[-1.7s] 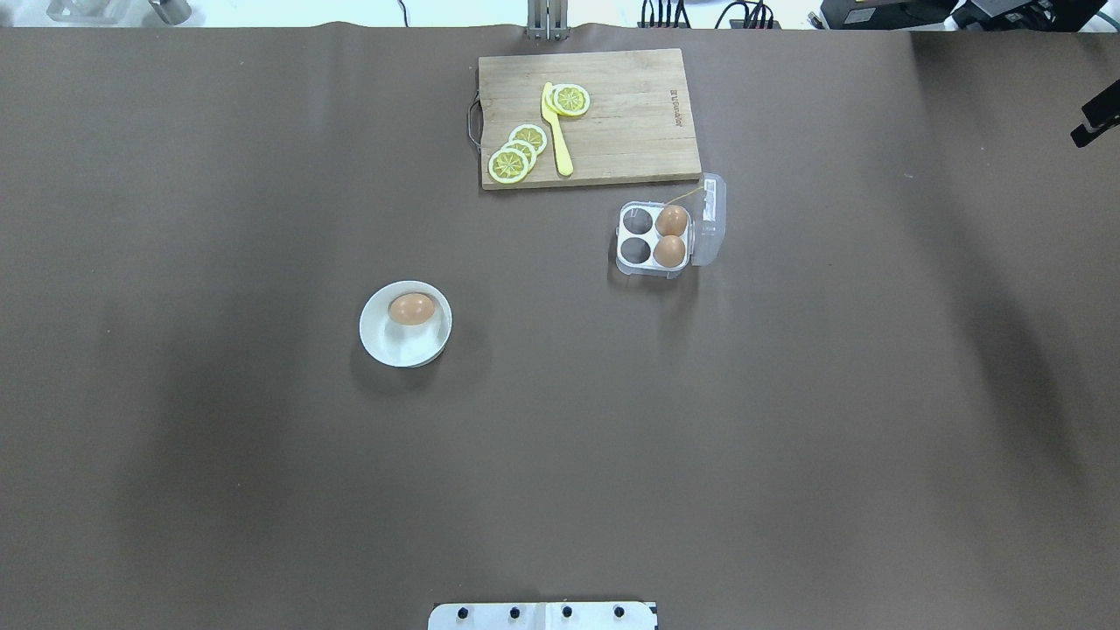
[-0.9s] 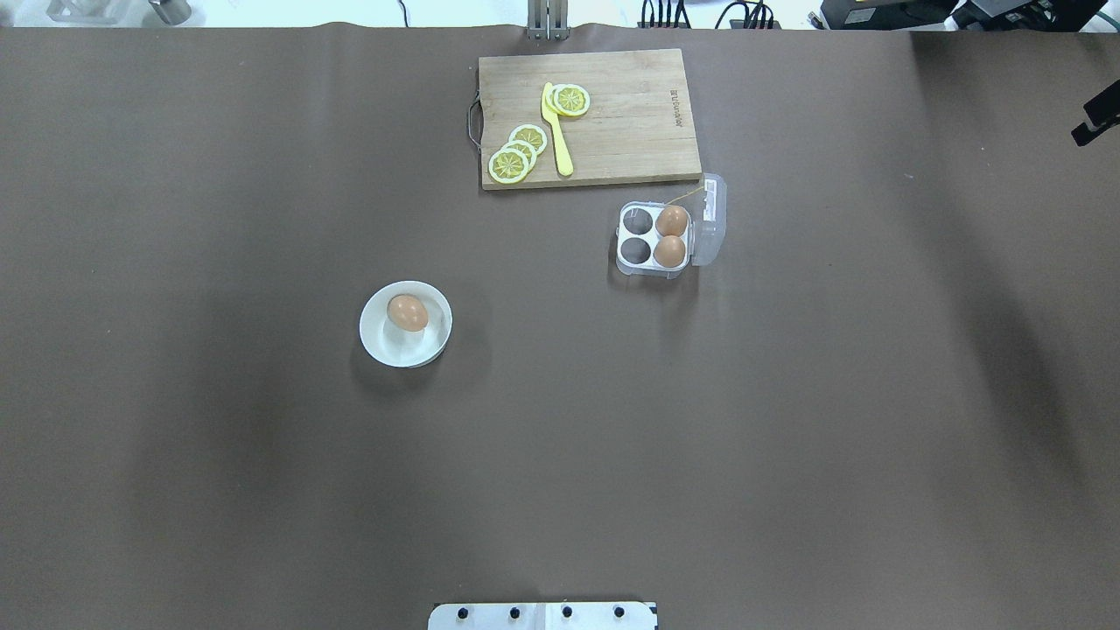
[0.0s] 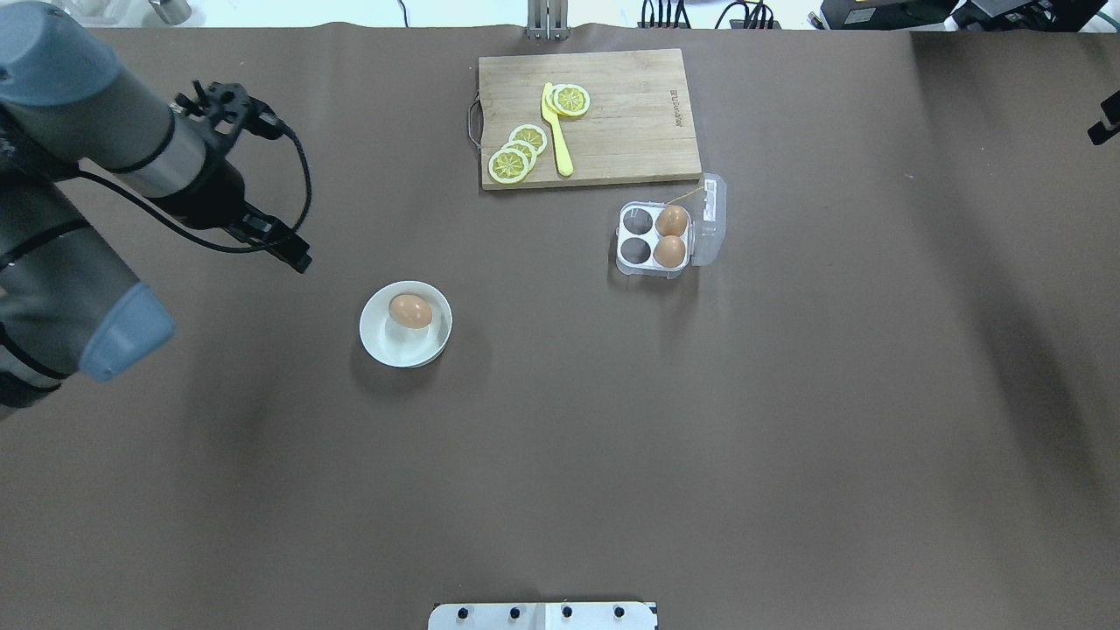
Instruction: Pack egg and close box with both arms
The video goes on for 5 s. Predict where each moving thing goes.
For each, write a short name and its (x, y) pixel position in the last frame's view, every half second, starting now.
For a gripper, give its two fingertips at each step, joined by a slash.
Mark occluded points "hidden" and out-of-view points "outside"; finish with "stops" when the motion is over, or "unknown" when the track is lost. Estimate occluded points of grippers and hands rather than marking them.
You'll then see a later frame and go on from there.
robot's left gripper: (246, 234)/(299, 263) (324, 273)/(382, 295) (350, 279)/(409, 297) (366, 289)/(417, 305) (377, 298)/(427, 314) (381, 306)/(429, 322) (387, 311)/(434, 327) (390, 308)/(434, 324) (392, 301)/(434, 316) stops

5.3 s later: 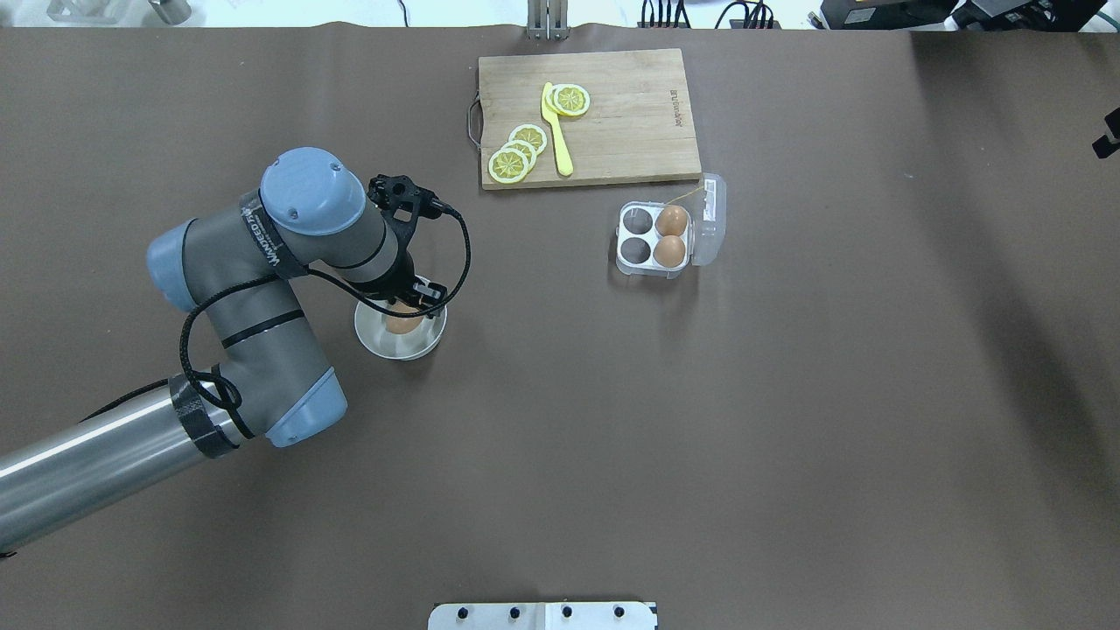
brown egg: (403, 315) (398, 304) (395, 299) (395, 299) (397, 297) (413, 281) (444, 248) (500, 214) (588, 178) (620, 164) (632, 165)
robot's left gripper: (397, 298)/(432, 311) (384, 286)/(432, 304) (382, 286)/(425, 303) (383, 293)/(418, 307) (388, 295)/(417, 306) (393, 288)/(422, 300) (415, 257)/(445, 267) (497, 207)/(529, 209) (580, 180)/(613, 180) (619, 168)/(653, 169) (617, 166)/(651, 167)

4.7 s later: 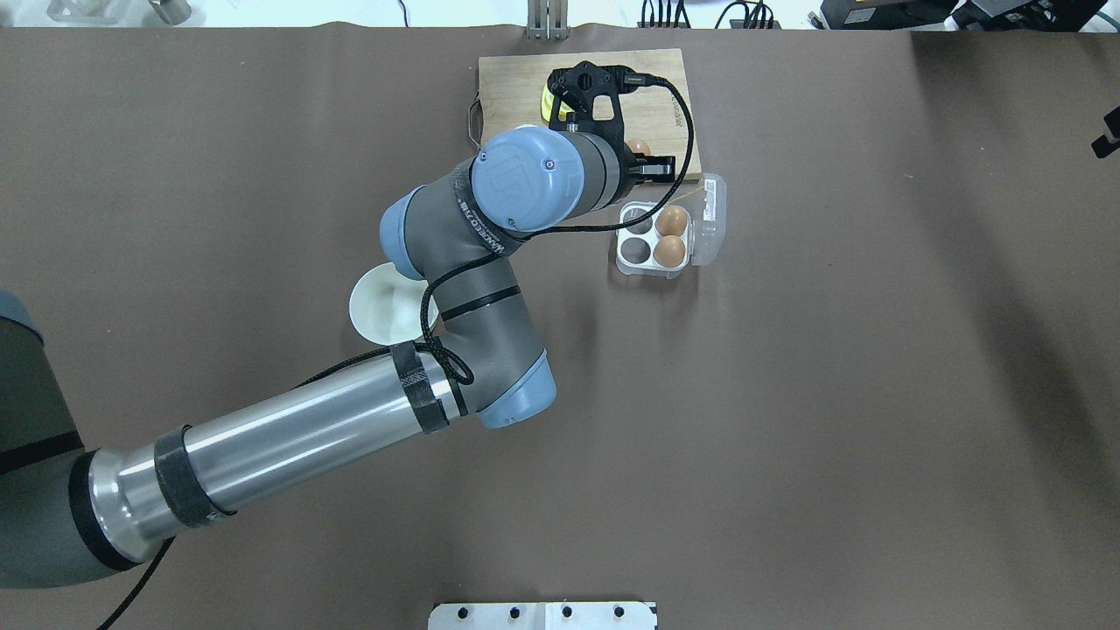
brown egg: (633, 157) (631, 171) (628, 184) (629, 195) (637, 214) stops
robot's left gripper: (619, 165)/(653, 166) (614, 170)/(648, 170) (608, 189)/(641, 190) (607, 196)/(640, 197) (614, 204)/(647, 205) (605, 204)/(665, 207) (587, 192)/(651, 196) (493, 160)/(554, 170) (327, 97)/(387, 115) (191, 62)/(247, 87) (129, 68)/(184, 98)
robot's right gripper: (1100, 150)/outside (1100, 148)/outside (1102, 144)/outside (1103, 145)/outside (1104, 146)/outside (1103, 144)/outside (1097, 133)/outside (1051, 117)/(1116, 98) (975, 163)/(1030, 136) (868, 231)/(893, 209) (785, 255)/(806, 232)

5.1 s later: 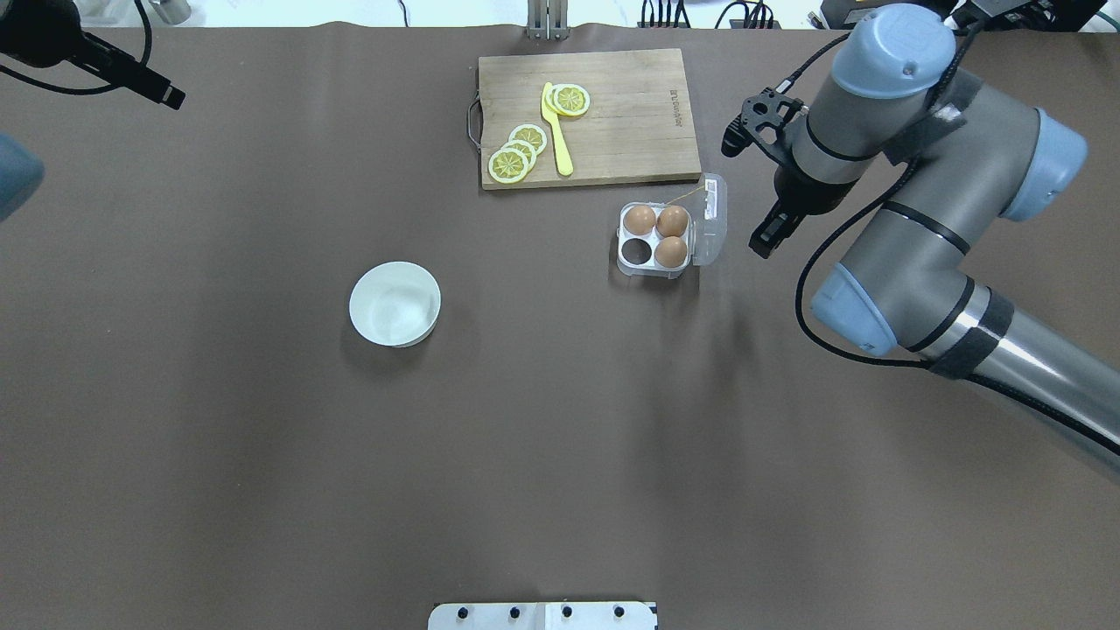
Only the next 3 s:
robot's left gripper: (123, 70)/(178, 100) (114, 70)/(170, 101) (108, 76)/(164, 107) (65, 96)/(126, 122) outside/(13, 150) outside outside
robot's right gripper: (765, 252)/(785, 228) (725, 233)/(744, 210) (693, 228)/(714, 203) (733, 206)/(772, 168) (874, 137)/(928, 103) (982, 108)/(1048, 82) (1040, 131)/(1106, 117)

